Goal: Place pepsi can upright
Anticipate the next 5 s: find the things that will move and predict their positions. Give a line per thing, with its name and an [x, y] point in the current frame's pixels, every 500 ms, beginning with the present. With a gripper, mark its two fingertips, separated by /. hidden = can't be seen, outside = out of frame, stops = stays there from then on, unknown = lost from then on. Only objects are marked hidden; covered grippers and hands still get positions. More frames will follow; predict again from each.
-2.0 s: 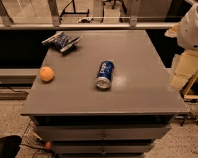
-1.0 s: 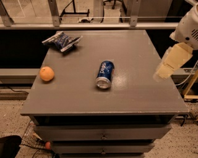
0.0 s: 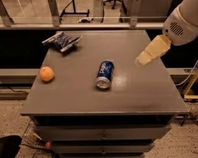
white gripper with yellow fingers: [137, 64]/[172, 42] [132, 59]/[172, 44] [127, 53]/[173, 46] [116, 52]/[164, 48] [105, 51]/[155, 50] [96, 52]/[148, 53] [91, 56]/[143, 60] [92, 58]/[141, 64] [92, 60]/[140, 68] [90, 63]/[137, 71] [94, 68]/[129, 74]

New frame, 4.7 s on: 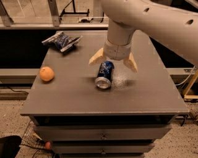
blue pepsi can: [105, 74] [108, 74] [110, 74] [110, 74] [111, 74] [111, 65] [114, 54] [117, 44] [114, 33] [115, 37] [116, 45]
white gripper with yellow fingers: [89, 64]/[136, 72] [97, 70]/[126, 76] [100, 73]/[121, 77] [101, 73]/[121, 77] [102, 73]/[120, 77] [102, 64]/[120, 67] [105, 54]/[122, 57] [108, 43]/[124, 47] [107, 31]/[119, 36] [107, 36]/[117, 37] [109, 47]/[117, 43]

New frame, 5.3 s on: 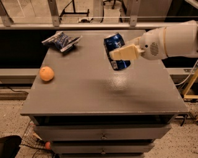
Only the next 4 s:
blue pepsi can: [117, 52] [118, 58] [120, 62] [122, 64] [125, 66] [125, 67] [125, 69] [125, 67] [126, 64]
white gripper with yellow fingers: [110, 56]/[117, 49] [112, 63]/[118, 52] [115, 68]/[120, 55] [119, 71]/[123, 58] [122, 72]/[125, 61] [122, 73]/[125, 62] [122, 76]/[126, 64] [121, 75]/[125, 62] [121, 78]/[126, 58]

